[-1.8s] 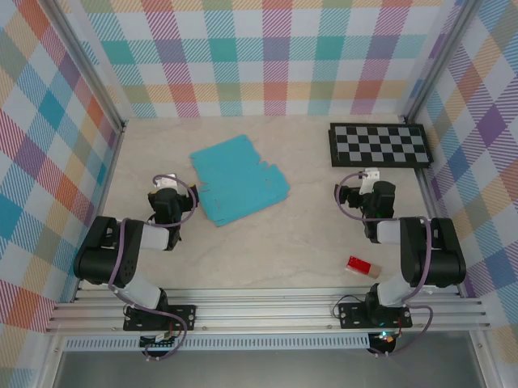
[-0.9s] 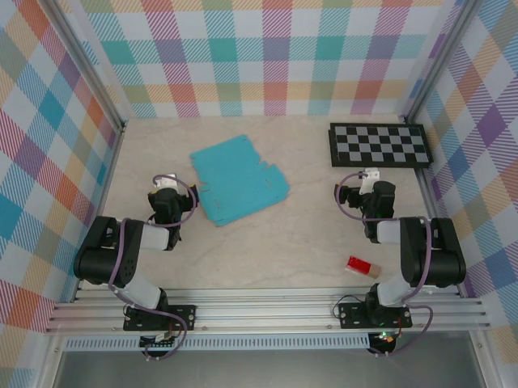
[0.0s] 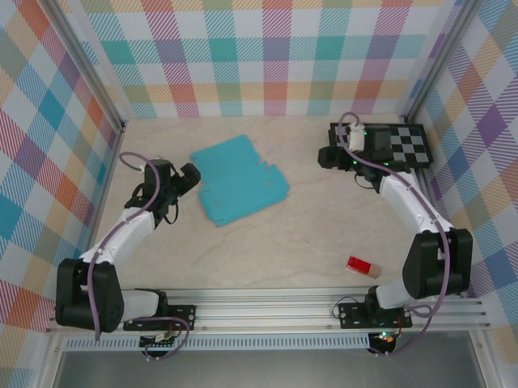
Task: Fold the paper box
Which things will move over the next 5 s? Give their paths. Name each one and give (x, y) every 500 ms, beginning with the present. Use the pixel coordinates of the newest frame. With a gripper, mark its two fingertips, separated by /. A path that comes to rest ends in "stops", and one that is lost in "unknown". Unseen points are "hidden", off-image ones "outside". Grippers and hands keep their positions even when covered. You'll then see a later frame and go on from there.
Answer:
teal cardboard box blank: (237, 181) (237, 181) (258, 186) (279, 190) (289, 200) stops
robot's left gripper: (171, 189)/(193, 172) (196, 214)/(211, 201) (207, 201)/(208, 201) (238, 198)/(238, 198) (250, 208)/(250, 208) (237, 206)/(243, 206) (227, 231)/(237, 229) (239, 239)/(249, 236) (241, 240)/(251, 237) (251, 229)/(257, 227) (252, 228)/(257, 227)
robot's right gripper: (321, 155)/(346, 155) (272, 180)/(294, 175) (258, 186)/(279, 180) (267, 182)/(291, 174) (286, 214)/(311, 210) (287, 219)/(313, 217) (287, 226)/(312, 226) stops

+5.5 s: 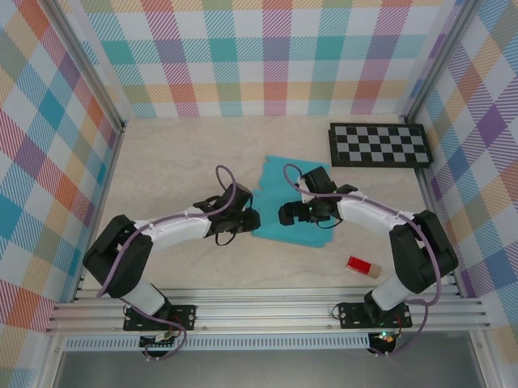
teal cardboard box blank: (292, 203) (292, 202) (291, 201) (291, 191) (292, 175) (293, 158) (306, 183) (310, 209) (315, 220) (314, 227) (305, 235)
robot's left gripper: (250, 223)/(256, 222) (215, 204)/(222, 201) (205, 219)/(213, 215) (204, 222)/(212, 218) (204, 222)/(212, 218) (207, 221)/(216, 216) (249, 188)/(266, 192) (266, 191)/(287, 207) (271, 184)/(295, 200) (288, 197)/(289, 198) (280, 203)/(280, 203)
robot's right gripper: (283, 219)/(307, 216) (267, 225)/(281, 204) (273, 252)/(276, 237) (273, 250)/(274, 237) (268, 236)/(268, 232) (272, 200)/(272, 200) (305, 135)/(305, 135) (322, 161)/(322, 161) (328, 170)/(328, 170) (328, 172)/(328, 173) (300, 170)/(319, 160)

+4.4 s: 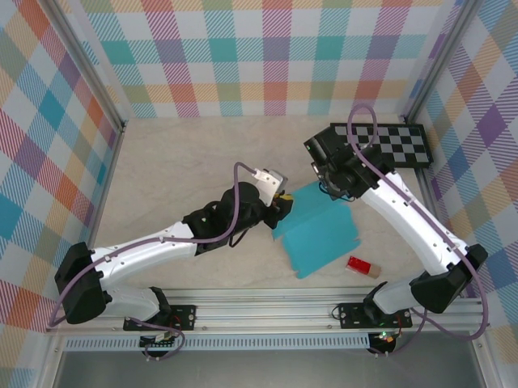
teal cardboard box blank: (316, 226) (307, 234) (297, 242) (293, 246) (293, 242) (294, 231) (294, 218) (293, 213) stops
robot's left gripper: (284, 193)/(292, 199) (283, 202)/(283, 203) (272, 209)/(273, 210) (266, 209)/(270, 214) (230, 185)/(242, 195) (227, 179)/(240, 184) (232, 183)/(245, 185) (239, 220)/(254, 219) (246, 203)/(257, 205) (246, 200)/(254, 202) (243, 201)/(253, 203)
robot's right gripper: (329, 173)/(329, 173) (310, 160)/(330, 162) (295, 209)/(294, 189) (296, 203)/(296, 203) (298, 200)/(298, 200) (293, 189)/(293, 189) (292, 172)/(292, 172) (298, 173)/(298, 173) (303, 175)/(303, 175) (306, 174)/(306, 174) (307, 173)/(307, 173)

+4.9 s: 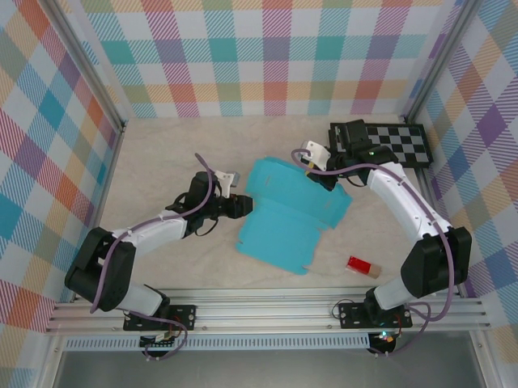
robot's left gripper: (245, 202)/(253, 203) (249, 201)/(255, 202) (250, 198)/(255, 199) (257, 198)/(263, 199) (249, 193)/(258, 195) (238, 199)/(248, 199) (249, 196)/(258, 197) (253, 189)/(262, 192) (253, 196)/(261, 199) (259, 199)/(262, 200) (260, 202)/(267, 204)
robot's right gripper: (307, 173)/(307, 173) (308, 171)/(308, 171) (308, 168)/(308, 168) (302, 171)/(302, 171) (299, 178)/(299, 178) (304, 173)/(304, 173) (304, 174)/(304, 174) (304, 175)/(304, 175) (303, 176)/(303, 176) (303, 176)/(303, 176) (302, 184)/(302, 184)

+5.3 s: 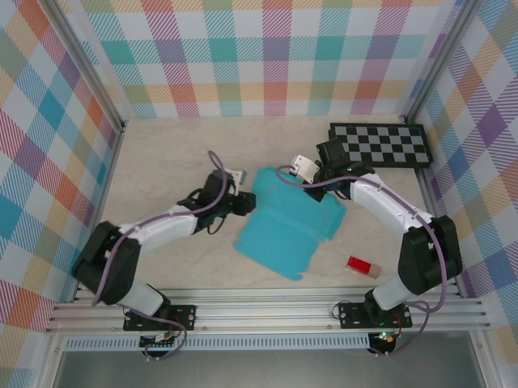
teal cardboard box blank: (289, 221) (295, 217) (293, 217) (291, 217) (288, 216) (285, 214) (282, 212) (285, 216) (290, 220) (296, 226) (301, 230)
robot's left gripper: (243, 197)/(253, 199) (232, 180)/(240, 180) (249, 164)/(259, 165) (254, 176)/(264, 178) (246, 186)/(256, 188) (230, 203)/(239, 204) (199, 184)/(207, 184) (225, 182)/(232, 188) (241, 191)/(244, 197) (250, 196)/(251, 203) (262, 201)/(264, 206)
robot's right gripper: (304, 183)/(304, 183) (301, 176)/(301, 176) (301, 177)/(301, 177) (301, 176)/(301, 176) (296, 180)/(296, 180) (280, 177)/(280, 177) (281, 180)/(281, 180) (288, 187)/(288, 187) (288, 190)/(288, 190) (290, 189)/(290, 189) (294, 191)/(294, 191)

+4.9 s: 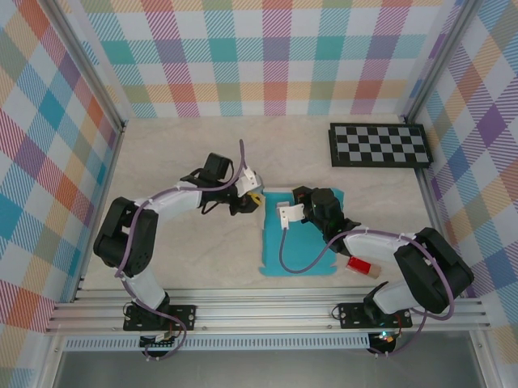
teal cardboard box blank: (300, 230) (302, 230) (303, 229) (303, 230) (297, 233) (292, 237) stops
robot's left gripper: (259, 201)/(261, 206) (264, 200)/(269, 208) (266, 198)/(273, 205) (267, 199)/(276, 205) (268, 199)/(271, 200) (267, 199)/(269, 200) (268, 197)/(269, 199) (268, 198)/(269, 200) (265, 200)/(266, 201) (260, 206)/(266, 213) (250, 209)/(257, 216)
robot's right gripper: (293, 191)/(293, 191) (296, 192)/(296, 192) (297, 191)/(297, 191) (297, 193)/(297, 193) (297, 196)/(297, 196) (296, 206)/(296, 202) (294, 206)/(297, 194) (294, 206)/(299, 199) (290, 206)/(295, 201) stops

